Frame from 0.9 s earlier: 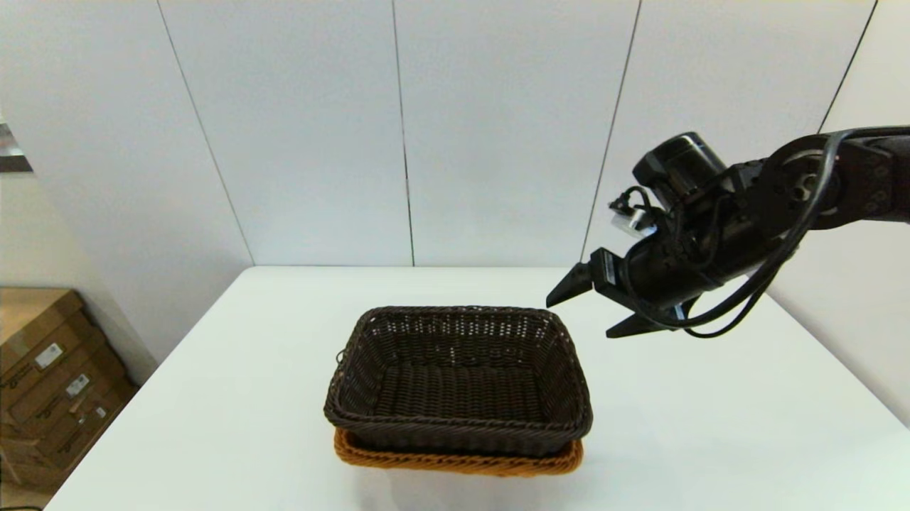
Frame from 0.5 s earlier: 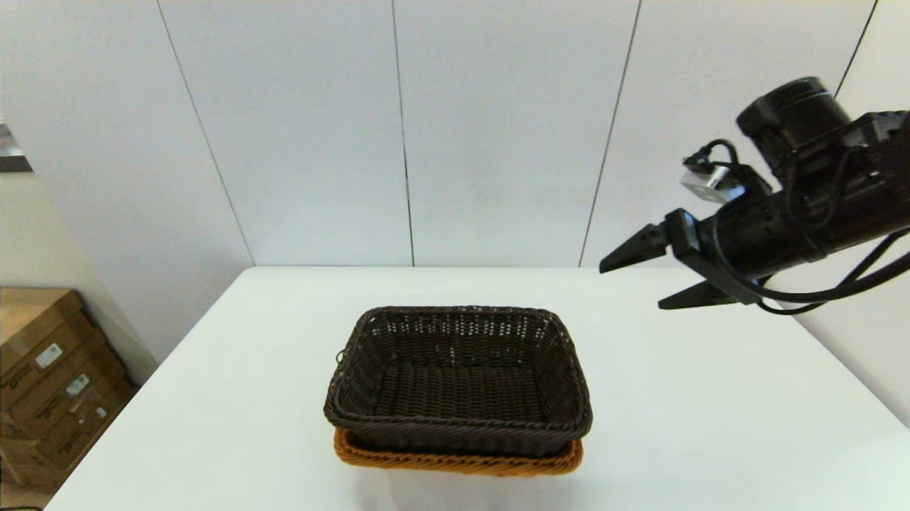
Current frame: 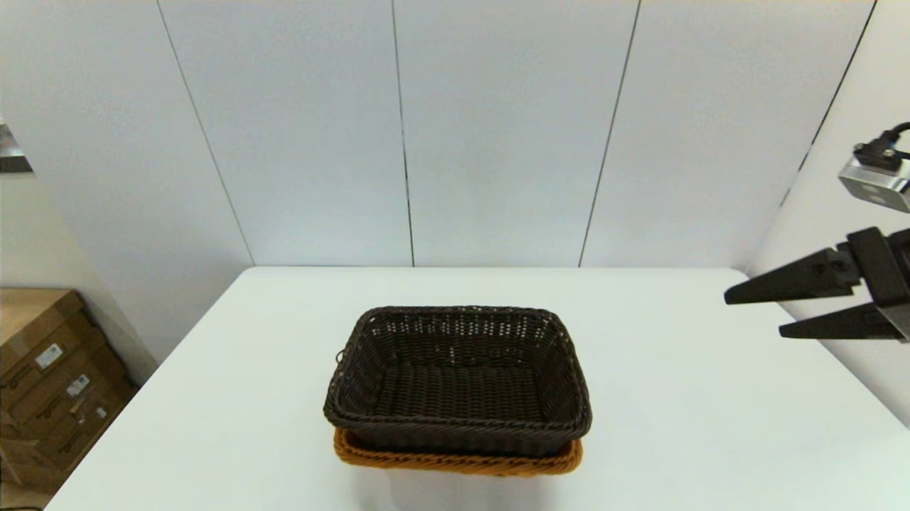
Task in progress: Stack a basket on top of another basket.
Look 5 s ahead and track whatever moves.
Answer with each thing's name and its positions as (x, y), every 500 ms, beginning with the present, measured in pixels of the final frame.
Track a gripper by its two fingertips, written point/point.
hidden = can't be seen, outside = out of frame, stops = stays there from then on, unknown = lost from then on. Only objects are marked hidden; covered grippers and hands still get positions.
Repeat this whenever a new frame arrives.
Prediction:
robot's right gripper: (728, 300)/(780, 332) (881, 397)/outside outside outside outside outside (84, 100)/outside outside outside stops

